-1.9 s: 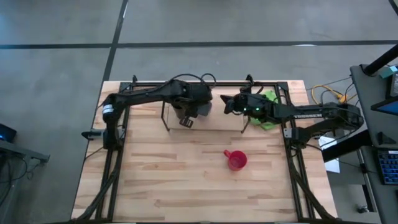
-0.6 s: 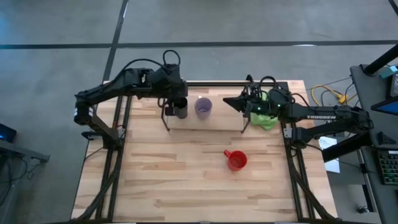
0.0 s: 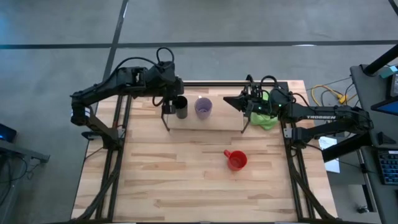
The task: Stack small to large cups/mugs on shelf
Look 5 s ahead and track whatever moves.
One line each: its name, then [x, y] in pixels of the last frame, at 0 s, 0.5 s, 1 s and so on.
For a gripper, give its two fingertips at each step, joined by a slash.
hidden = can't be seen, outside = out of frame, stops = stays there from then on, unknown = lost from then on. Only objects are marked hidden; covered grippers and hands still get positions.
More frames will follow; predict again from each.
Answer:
robot's right gripper: [224, 98]/[224, 98] [224, 99]/[224, 99] [224, 99]/[224, 99] [223, 99]/[223, 99] [224, 96]/[224, 97] [224, 96]/[224, 98] [224, 96]/[224, 98] [232, 110]/[229, 109] [244, 115]/[241, 113] [250, 117]/[249, 111] [264, 127]/[265, 123]

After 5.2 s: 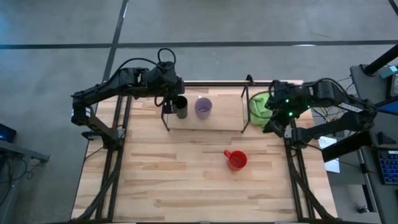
red mug: [236, 161] [236, 161] [236, 161] [236, 161] [236, 161] [236, 161] [236, 161] [230, 155] [225, 140] [225, 123] [227, 113]
robot's right gripper: [263, 132]/[265, 128] [254, 147]/[256, 143] [241, 152]/[241, 146] [239, 154]/[239, 149] [235, 154]/[235, 149] [234, 155]/[234, 150] [236, 154]/[236, 151] [234, 152]/[234, 152] [229, 137]/[229, 137] [230, 118]/[230, 118] [233, 109]/[233, 109]

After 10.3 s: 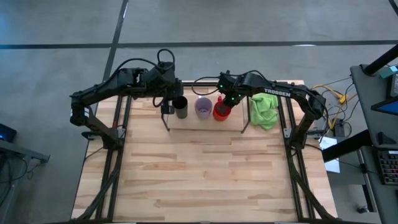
robot's left gripper: [181, 87]/[181, 89] [181, 87]/[181, 89] [181, 87]/[181, 89] [181, 87]/[181, 89] [181, 87]/[181, 89] [181, 87]/[181, 89] [181, 87]/[181, 89] [181, 87]/[181, 89] [179, 88]/[179, 91] [162, 91]/[162, 94] [145, 94]/[146, 96]
robot's right gripper: [226, 105]/[226, 105] [233, 105]/[234, 105] [233, 104]/[233, 104] [232, 104]/[233, 104] [231, 105]/[233, 104] [231, 105]/[233, 103] [230, 104]/[232, 103] [233, 102]/[235, 101] [223, 98]/[224, 97] [240, 103]/[241, 101] [250, 107]/[251, 104]

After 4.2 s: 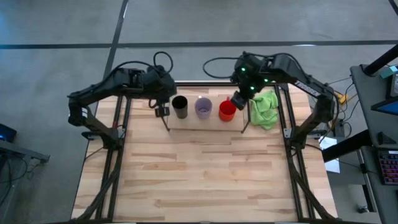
robot's left gripper: [172, 91]/[173, 94] [152, 91]/[153, 93] [143, 100]/[144, 102] [151, 110]/[151, 112] [142, 112]/[142, 114] [147, 121]/[146, 123] [155, 127]/[154, 129] [152, 133]/[152, 135] [153, 133]/[153, 135] [156, 133]/[156, 135] [157, 134]/[156, 136]
robot's right gripper: [231, 103]/[232, 101] [246, 105]/[248, 103] [253, 114]/[253, 112] [253, 124]/[252, 121] [261, 124]/[260, 121] [264, 123]/[263, 120] [259, 126]/[258, 123] [256, 129]/[255, 126] stops

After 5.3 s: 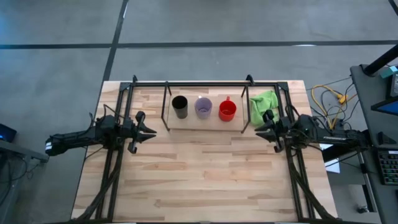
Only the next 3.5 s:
robot's right gripper: [256, 133]/[255, 130] [256, 137]/[255, 134] [256, 136]/[255, 134] [256, 136]/[255, 134] [252, 140]/[251, 138] stops

